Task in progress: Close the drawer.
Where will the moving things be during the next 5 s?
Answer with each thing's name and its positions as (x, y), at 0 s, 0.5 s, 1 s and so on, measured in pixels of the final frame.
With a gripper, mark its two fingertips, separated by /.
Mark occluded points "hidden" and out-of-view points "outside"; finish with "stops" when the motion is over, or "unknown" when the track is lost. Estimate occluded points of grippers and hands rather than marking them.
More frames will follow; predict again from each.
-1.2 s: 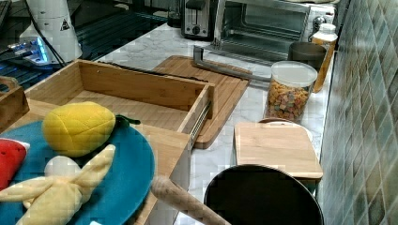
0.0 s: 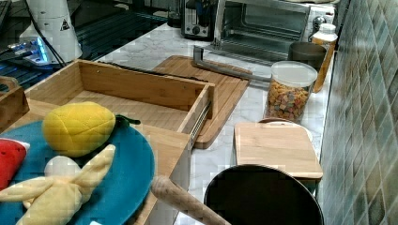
wooden drawer: (124, 104) (124, 104) (124, 104) (124, 104) (123, 106) (121, 108) (116, 114) (105, 128) (93, 141) (85, 152) (85, 152)
black robot gripper: outside outside (181, 52)/(184, 52) (174, 65)/(177, 65) (167, 73)/(170, 72) (159, 78)/(162, 77) (149, 87)/(152, 86) (137, 100)/(140, 98) (124, 112)/(128, 110) (114, 123)/(118, 120) (114, 123)/(118, 121)

